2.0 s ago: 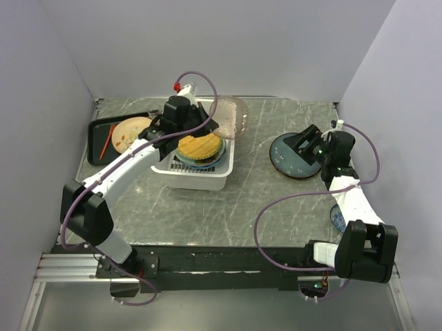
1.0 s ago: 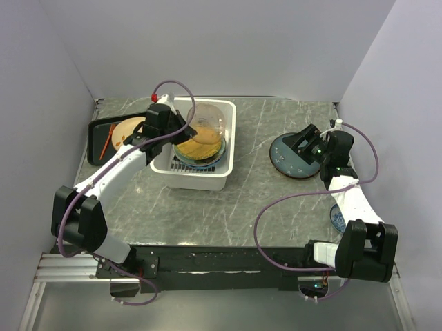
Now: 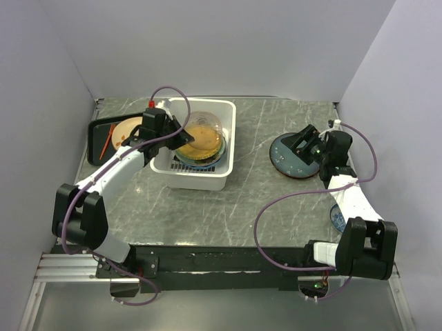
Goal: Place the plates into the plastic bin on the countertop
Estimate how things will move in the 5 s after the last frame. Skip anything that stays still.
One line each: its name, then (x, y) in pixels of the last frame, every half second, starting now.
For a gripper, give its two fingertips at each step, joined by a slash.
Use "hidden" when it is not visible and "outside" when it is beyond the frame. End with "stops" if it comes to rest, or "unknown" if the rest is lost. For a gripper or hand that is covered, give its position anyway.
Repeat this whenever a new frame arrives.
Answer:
clear glass plate: (203, 130) (203, 134) (203, 138) stops
robot's left gripper: (192, 139)/(193, 139) (193, 144)/(193, 144) (192, 144)/(193, 144) (190, 146)/(195, 144) (180, 149)/(196, 141) (171, 140)/(191, 133) (195, 131)/(215, 128) (228, 131)/(248, 131) (237, 139)/(256, 140) (244, 145)/(263, 147) (245, 145)/(264, 147)
robot's right gripper: (282, 140)/(293, 150) (281, 140)/(292, 150) (281, 140)/(292, 150) (281, 140)/(292, 150) (281, 140)/(291, 150) (279, 141)/(289, 151) (279, 142)/(290, 152) (281, 143)/(292, 153) (305, 149)/(314, 162) (316, 160)/(323, 173) (314, 165)/(317, 172)

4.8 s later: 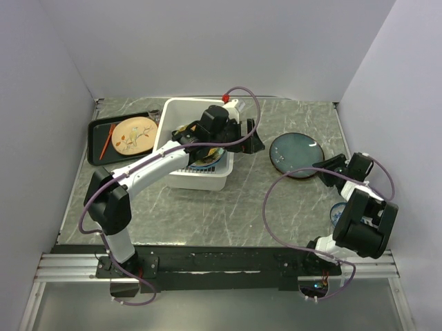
robot's left gripper: (245, 145)/(264, 147) (244, 145)/(264, 147) (243, 146)/(263, 148) (247, 148)/(265, 149) (252, 153)/(270, 154) stops
robot's right gripper: (314, 165)/(318, 173) (315, 169)/(316, 170) (315, 170)/(315, 170) (316, 163)/(316, 163) (310, 164)/(313, 171) (314, 162)/(319, 171) (315, 163)/(319, 172) (314, 163)/(318, 171) (312, 168)/(312, 169) stops

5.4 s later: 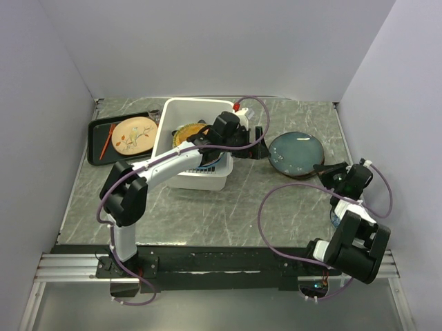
dark teal plate: (296, 154) (296, 151) (295, 147) (292, 144) (289, 142) (287, 138) (286, 138) (283, 144) (277, 152) (273, 146) (269, 136)
robot's left gripper: (252, 154)/(270, 155) (253, 153)/(271, 155) (253, 153)/(271, 154) (253, 153)/(271, 154) (255, 145)/(270, 144) (261, 147)/(267, 146) (267, 140)/(267, 140) (263, 144)/(264, 144) (257, 152)/(257, 152) (254, 148)/(254, 148) (249, 135)/(250, 135)
robot's right gripper: (316, 166)/(316, 166) (317, 163)/(317, 163) (316, 160)/(316, 160) (314, 156)/(314, 156) (312, 154)/(312, 154) (311, 151)/(311, 151) (311, 150)/(311, 151) (308, 145)/(309, 157) (311, 141)/(315, 154) stops

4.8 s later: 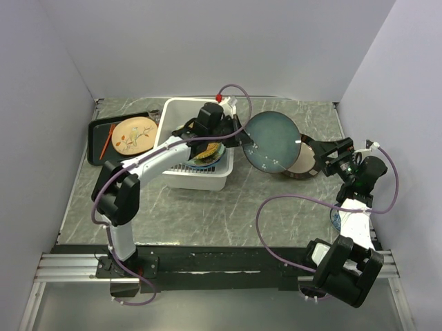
dark teal plate: (271, 142) (263, 128) (243, 123) (223, 120) (202, 122) (201, 128) (201, 132) (200, 135) stops
robot's left gripper: (252, 141)/(253, 141) (243, 129)/(243, 129) (224, 128)/(224, 128) (204, 125)/(205, 124) (185, 129)/(185, 129) (186, 134)/(186, 134) (186, 139)/(186, 139) (185, 143)/(186, 143) (184, 145)/(188, 141) (176, 146)/(187, 133) (164, 133)/(176, 120)
robot's right gripper: (311, 141)/(315, 154) (312, 141)/(315, 154) (311, 141)/(315, 154) (303, 142)/(308, 155) (298, 142)/(304, 155) (296, 141)/(303, 154) (296, 141)/(303, 155) (294, 142)/(301, 155) stops

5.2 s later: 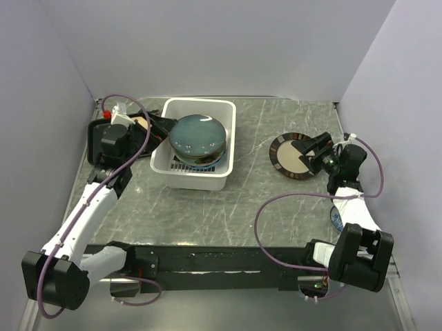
beige plate with dark striped rim: (296, 156) (296, 156) (296, 156) (296, 156) (296, 155) (295, 154) (295, 153) (294, 155) (295, 154) (295, 148) (292, 141)
robot's left gripper: (164, 133)/(176, 120) (187, 135)/(201, 124) (222, 136)/(239, 129) (233, 139)/(251, 135) (233, 139)/(251, 136) (233, 139)/(251, 136) (232, 140)/(251, 136) (232, 140)/(251, 136) (232, 139)/(251, 136) (234, 143)/(252, 140) (234, 144)/(252, 141)
robot's right gripper: (293, 142)/(300, 156) (295, 142)/(304, 157) (315, 150)/(324, 167) (318, 160)/(326, 177) (316, 167)/(320, 177) (312, 171)/(313, 173) (312, 169)/(312, 169) (312, 170)/(312, 170) (313, 167)/(313, 167) (315, 162)/(315, 162) (314, 156)/(314, 156)

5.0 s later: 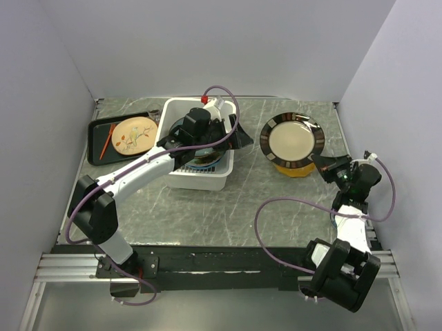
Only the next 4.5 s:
beige plate with dark striped rim: (292, 140) (286, 135) (269, 135) (264, 135) (266, 131) (265, 134) (262, 139) (246, 142) (232, 133) (223, 128)
robot's left gripper: (234, 144)/(252, 141) (234, 144)/(253, 141) (235, 144)/(253, 141) (237, 142)/(245, 140) (244, 133)/(244, 133) (244, 137)/(244, 137) (244, 139)/(244, 139) (227, 141)/(227, 141) (212, 133)/(212, 133) (203, 131)/(203, 131)
robot's right gripper: (314, 156)/(314, 156) (310, 150)/(310, 150) (292, 144)/(292, 144) (290, 145)/(290, 145) (292, 145)/(292, 145) (286, 141)/(291, 150) (286, 142)/(293, 153) (288, 136)/(296, 146) stops

